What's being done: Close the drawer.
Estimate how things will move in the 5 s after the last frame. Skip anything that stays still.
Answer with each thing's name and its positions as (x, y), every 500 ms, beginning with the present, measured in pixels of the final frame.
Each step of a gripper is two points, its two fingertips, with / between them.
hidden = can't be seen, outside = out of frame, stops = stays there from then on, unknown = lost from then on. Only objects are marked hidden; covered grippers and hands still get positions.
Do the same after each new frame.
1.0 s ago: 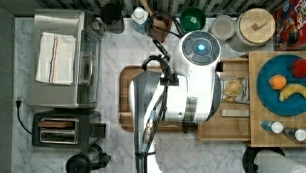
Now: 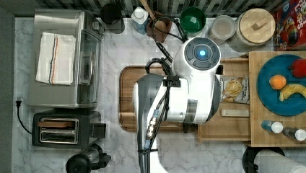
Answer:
wooden drawer with black handle: (226, 99) (226, 99) (226, 99) (226, 99) (226, 99) (229, 99) (233, 99) (238, 99) (253, 99) (271, 99) (275, 99)
bag of potato chips: (229, 90) (229, 90) (229, 90) (229, 90) (229, 90) (231, 90) (236, 90) (241, 90) hidden hidden hidden
pale rectangular block: (236, 113) (236, 113) (236, 113) (236, 113) (236, 113) (239, 113) (244, 113) (249, 113) hidden hidden hidden
gripper: (185, 87)/(171, 73) (173, 92)/(156, 78) (151, 94)/(144, 91) (157, 94)/(153, 93) (170, 92)/(166, 92) (183, 95)/(179, 95) (188, 93)/(184, 93) (196, 90)/(192, 90) (212, 89)/(209, 90) (233, 90)/(229, 91) (236, 92)/(232, 93)

